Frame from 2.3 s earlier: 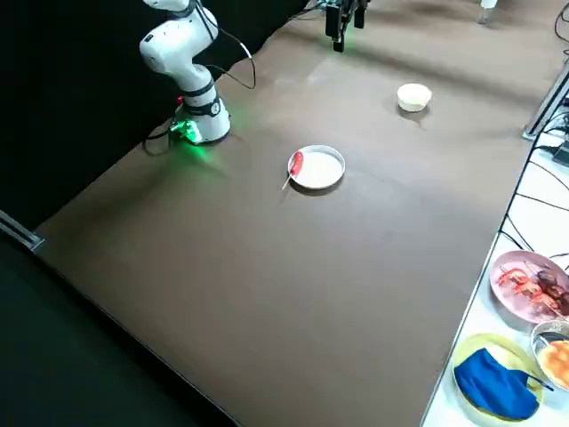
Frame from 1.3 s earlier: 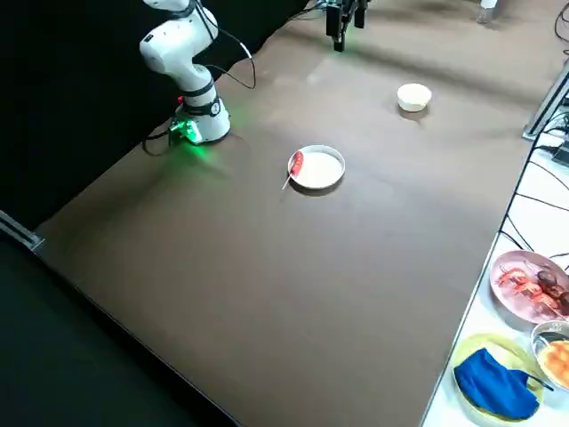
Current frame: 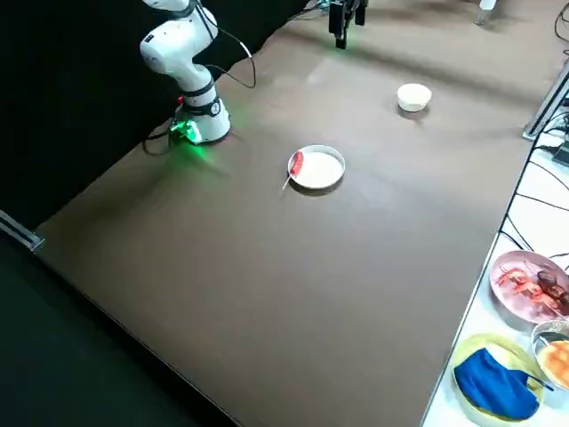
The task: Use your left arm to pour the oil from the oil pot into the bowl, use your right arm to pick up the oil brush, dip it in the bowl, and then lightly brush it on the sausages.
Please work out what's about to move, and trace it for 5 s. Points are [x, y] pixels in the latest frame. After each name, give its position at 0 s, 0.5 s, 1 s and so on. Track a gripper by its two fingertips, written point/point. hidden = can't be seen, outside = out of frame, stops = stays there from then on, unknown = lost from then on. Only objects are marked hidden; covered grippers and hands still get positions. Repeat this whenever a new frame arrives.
clear oil bottle with white top: [486, 5] [485, 6] [485, 7] [486, 8] [487, 9] [469, 17] [452, 25] [443, 34] [435, 44] [428, 53] [425, 60]
robot's left gripper: outside outside outside outside outside [466, 7]/[481, 11] [445, 24]/[460, 29] [436, 37]/[452, 40] [425, 48]/[441, 50] [420, 59]/[436, 61] [418, 64]/[434, 67]
robot's right gripper: [342, 47]/[358, 26] [342, 48]/[359, 26] [347, 47]/[363, 25] [350, 43]/[365, 22] stops

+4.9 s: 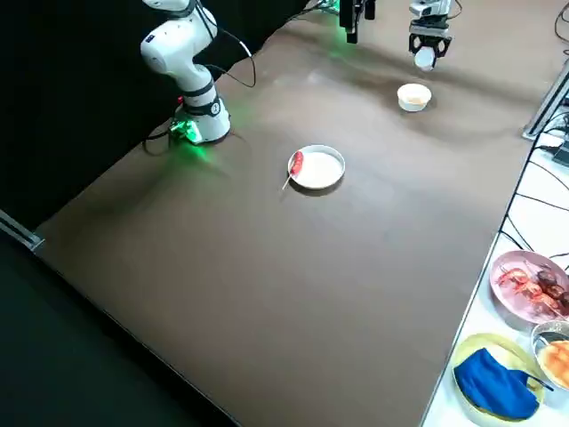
clear oil bottle with white top: [425, 60] [424, 62] [423, 65] [445, 48] [468, 31] [487, 16] [496, 12] [500, 6] [499, 4] [497, 7] [495, 10]
robot's left gripper: [419, 63]/[434, 66] [416, 68]/[431, 71] [416, 68]/[432, 70] [438, 57]/[455, 58] [462, 34]/[479, 36] [483, 11]/[499, 14] [495, 3]/[510, 7] outside outside outside outside
robot's right gripper: [353, 42]/[368, 20] [353, 42]/[368, 20] [354, 41]/[369, 19] [355, 40]/[369, 18] [358, 39]/[371, 18] [366, 39]/[377, 17] [357, 44]/[368, 27] [365, 56]/[371, 39] [378, 71]/[384, 48] [407, 92]/[413, 68] [420, 106]/[427, 83]

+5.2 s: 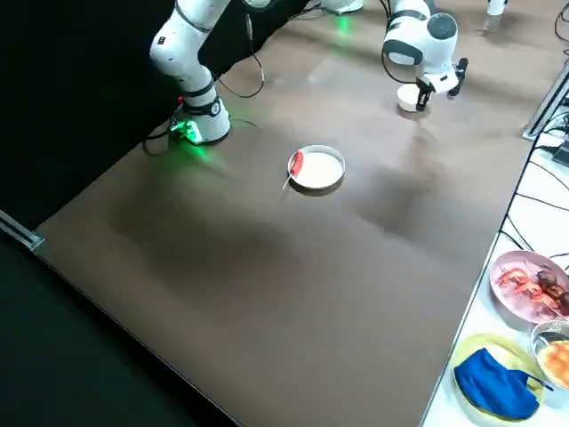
translucent oil brush: [418, 103] [418, 103] [418, 103] [418, 103] [418, 103] [419, 103] [420, 103] [420, 102] [422, 99] [423, 95] [397, 118]
robot's left gripper: outside outside/[506, 0] outside outside outside outside outside outside outside outside outside
robot's right gripper: [421, 109]/[426, 92] [417, 111]/[421, 98] [417, 109]/[420, 100] [419, 108]/[422, 99] [420, 106]/[421, 101] [420, 106]/[421, 101] [420, 105]/[421, 101] [421, 104]/[422, 102] [423, 102]/[423, 101] [427, 96]/[427, 95] [436, 75]/[436, 74]

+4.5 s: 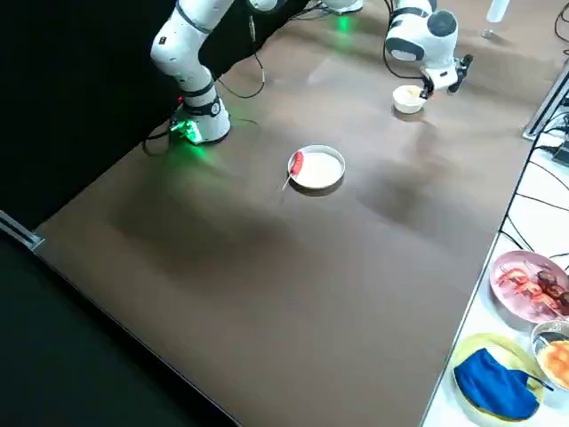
translucent oil brush: [423, 94] [395, 119] [366, 145] [339, 168] [329, 170] [319, 172] [316, 175] [315, 179] [315, 179] [318, 168] [320, 157]
robot's right gripper: [428, 95]/[428, 94] [436, 73]/[437, 72] [415, 99]/[416, 97] [354, 153]/[355, 151] [334, 158]/[335, 157] [331, 161]/[331, 160] [328, 165]/[328, 164] [323, 176]/[323, 175] [328, 172]/[328, 171] [324, 165]/[325, 164] [329, 152]/[329, 151]

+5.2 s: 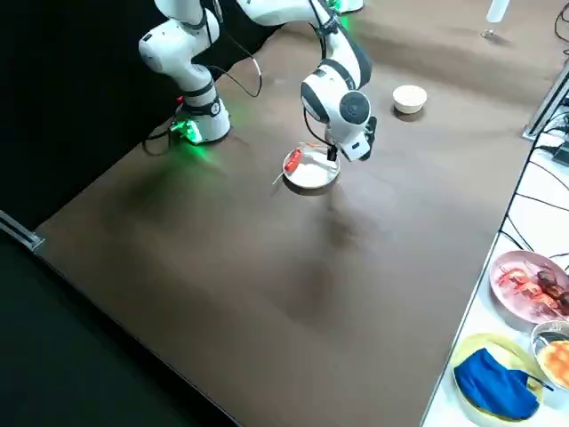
translucent oil brush: [321, 152] [319, 160] [318, 167] [359, 132] [398, 102] [412, 102] stops
robot's right gripper: [332, 148]/[332, 147] [326, 158]/[326, 157] [320, 171]/[321, 170] [369, 121]/[369, 120] [411, 92]/[412, 91] [418, 101]/[419, 100] [414, 107]/[415, 106] [411, 108]/[420, 103] [416, 104]/[426, 99] [413, 101]/[422, 93] [375, 109]/[387, 94]

